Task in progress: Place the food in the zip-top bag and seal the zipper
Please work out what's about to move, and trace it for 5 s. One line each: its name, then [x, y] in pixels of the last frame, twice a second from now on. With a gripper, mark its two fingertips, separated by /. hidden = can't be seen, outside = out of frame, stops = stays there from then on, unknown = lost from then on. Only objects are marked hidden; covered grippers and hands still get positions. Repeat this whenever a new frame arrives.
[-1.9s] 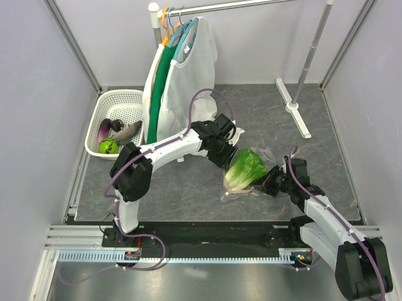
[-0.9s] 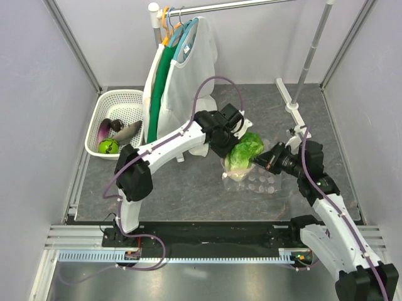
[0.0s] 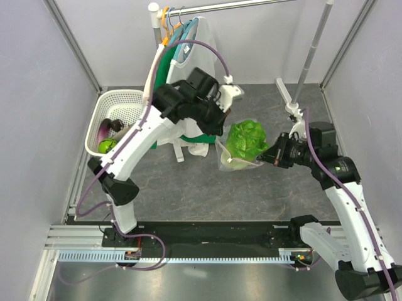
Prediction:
clear zip-top bag: [241, 147] [238, 152] [240, 151] [241, 143] [236, 148] [237, 150] [236, 159] [234, 173] [238, 174] stops
green lettuce: [244, 144] [241, 150] [239, 147] [239, 147] [236, 148] [237, 150] [240, 162] [248, 179] [247, 179] stops
robot's left gripper: [222, 135]/[222, 135] [220, 146]/[220, 146] [216, 146]/[216, 146] [212, 146]/[212, 146] [215, 146]/[215, 146] [216, 148]/[216, 148] [220, 163]/[220, 163] [207, 135]/[216, 144] [218, 161]/[219, 174] [229, 166]/[226, 176] [233, 170]/[233, 171]
robot's right gripper: [259, 157]/[259, 157] [256, 159]/[256, 159] [255, 147]/[255, 147] [259, 151]/[259, 151] [256, 150]/[256, 150] [256, 150]/[256, 150] [253, 155]/[253, 155] [254, 161]/[254, 161] stops

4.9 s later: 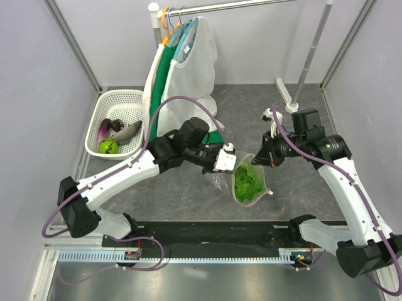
clear zip-top bag: [241, 177] [231, 168] [252, 186] [249, 176] [243, 169] [238, 171] [234, 176] stops
green lettuce: [247, 182] [233, 174] [252, 188] [251, 181] [250, 178] [240, 178] [229, 179] stops
green toy watermelon: [108, 147] [108, 147] [108, 147] [108, 147] [108, 147] [108, 147] [108, 147] [108, 147] hidden [114, 146] [122, 147]
robot's left gripper: [234, 169]/[233, 173] [228, 132]/[228, 132] [213, 141]/[217, 150] [213, 165]/[223, 177] [224, 160]/[224, 160] [193, 125]/[207, 137] [104, 105]/[126, 107] [113, 115]/[124, 122] [129, 115]/[137, 126] [132, 120]/[139, 132] [135, 127]/[139, 134]
robot's right gripper: [252, 161]/[252, 161] [254, 162]/[254, 162] [250, 169]/[250, 169] [245, 148]/[245, 148] [247, 151]/[247, 151] [257, 159]/[257, 159] [254, 159]/[254, 159] [253, 159]/[253, 159] [252, 160]/[252, 160] stops

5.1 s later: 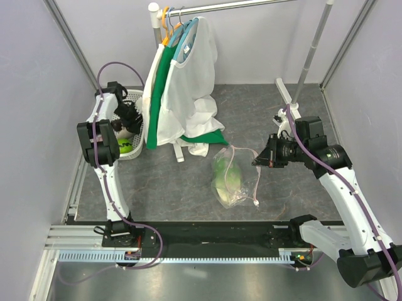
grey toy fish: [126, 131] [115, 117] [104, 79] [160, 80] [232, 145] [252, 161] [240, 171] [226, 191] [225, 193] stops
robot's left gripper: [136, 126]/[140, 133] [126, 98]/[133, 105] [103, 56]/[114, 63] [157, 55]/[165, 70] [246, 132]/[245, 145] [269, 145]/[267, 158] [257, 157]/[252, 171] [228, 132]/[224, 160] [108, 98]/[124, 103] [102, 140]/[119, 137] [114, 150]/[130, 148]
robot's right gripper: [253, 162]/[253, 162] [253, 162]/[253, 162] [253, 162]/[253, 162] [253, 161]/[253, 161] [251, 161]/[251, 161] [250, 160]/[250, 160] [247, 163]/[247, 163] [242, 163]/[242, 163] stops

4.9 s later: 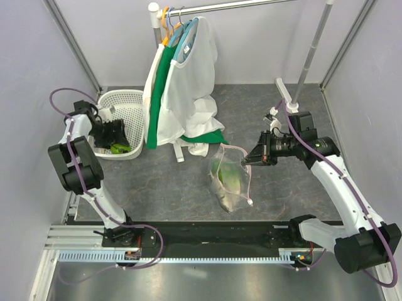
clear zip-top bag: [230, 177] [230, 177] [229, 177] [226, 175] [224, 173] [224, 170] [225, 167] [225, 167] [226, 170] stops
green toy watermelon: [121, 147] [116, 134] [128, 121] [179, 134] [217, 156] [217, 162] [220, 174] [219, 175] [219, 177] stops
robot's left gripper: [112, 148]/[128, 145] [115, 147]/[129, 145] [108, 102]/[127, 109] [184, 131]/[192, 148] [216, 149]/[224, 167] [208, 143]/[219, 162] [119, 101]/[140, 105] [101, 123]/[115, 118] [105, 110]/[118, 118] [110, 117]/[121, 126] [117, 121]/[124, 127]
robot's right gripper: [243, 162]/[243, 162] [243, 163]/[243, 163] [245, 161]/[245, 161] [226, 152]/[226, 152] [223, 151]/[223, 151] [235, 150]/[235, 150] [234, 146]/[234, 146] [233, 146]/[233, 146] [235, 150]/[235, 150] stops

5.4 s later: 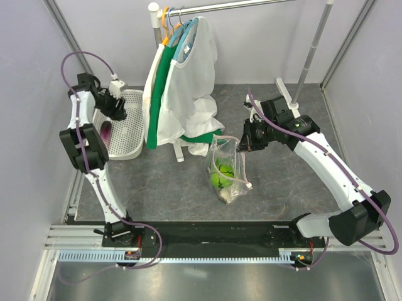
small dark round fruit: [119, 115] [127, 118] [174, 138] [229, 154] [223, 160] [218, 165] stops
purple eggplant: [106, 136] [106, 136] hidden [106, 136] [106, 136] [106, 136] [106, 136] [106, 136] [106, 135] [107, 132] [106, 88]
robot's left gripper: [118, 113]/[125, 118] [122, 120]/[130, 126] [174, 138]/[178, 148] [230, 150]/[232, 163] [217, 136]/[225, 156] [129, 98]/[152, 113] [100, 118]/[116, 114] [98, 120]/[110, 118] [103, 126]/[111, 126] [107, 127]/[115, 127] [101, 73]/[110, 74]

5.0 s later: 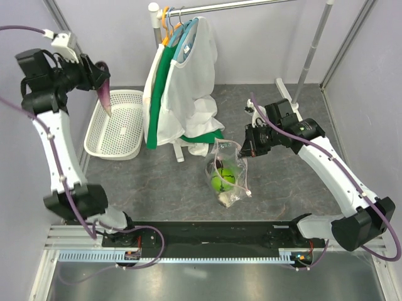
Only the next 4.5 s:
clear zip-top bag: [227, 173] [227, 174] [227, 175] [227, 175] [227, 174] [227, 174] [226, 165] [226, 158] [229, 157] [230, 156]
green lettuce: [226, 181] [226, 182] [226, 183] [226, 184] [227, 184] [227, 184] [226, 177] [226, 171] [229, 170] [230, 169]
grey toy fish: [225, 193] [225, 194] [226, 195] [227, 195] [228, 194] [230, 193] [230, 183] [232, 173] [234, 169] [236, 167]
green toy watermelon: [223, 180] [224, 181] [223, 182] [223, 182] [224, 182] [225, 182] [223, 168] [222, 155] [221, 153] [218, 155]
purple eggplant: [103, 87] [187, 120] [231, 156] [230, 161] [219, 165] hidden hidden hidden hidden hidden
robot's left gripper: [101, 73]/[110, 74] [199, 107]/[202, 118] [249, 142]/[247, 156] [238, 154]/[233, 168] [225, 154]/[217, 175] [222, 179]/[216, 189] [227, 176]/[227, 176] [224, 144]/[224, 144] [229, 144]/[229, 144] [230, 145]/[230, 145]
robot's right gripper: [240, 156]/[240, 156] [238, 157]/[238, 157] [236, 158]/[236, 158] [236, 160]/[236, 160] [235, 158]/[235, 158] [234, 156]/[234, 156] [220, 151]/[225, 145] [255, 149]/[265, 138] [253, 154]/[259, 145] [247, 145]/[252, 138]

